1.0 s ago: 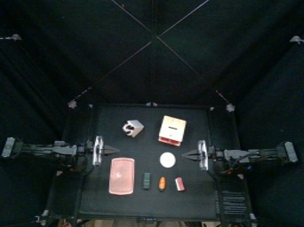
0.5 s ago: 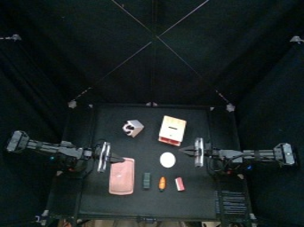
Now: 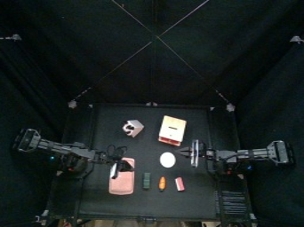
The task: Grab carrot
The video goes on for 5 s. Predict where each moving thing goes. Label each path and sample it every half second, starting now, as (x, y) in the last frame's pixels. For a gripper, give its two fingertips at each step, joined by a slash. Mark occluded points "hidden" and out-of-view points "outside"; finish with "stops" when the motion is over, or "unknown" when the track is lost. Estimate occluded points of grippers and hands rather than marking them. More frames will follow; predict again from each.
robot's left gripper: (133, 171)/(133, 171) (149, 180)/(149, 180) (161, 185)/(161, 185) (158, 181)/(158, 181) (160, 178)/(162, 181) (160, 178)/(168, 186) (161, 180)/(169, 187) (161, 181)/(168, 187) (161, 180)/(168, 185) (161, 178)/(167, 183) (159, 176)/(165, 181)

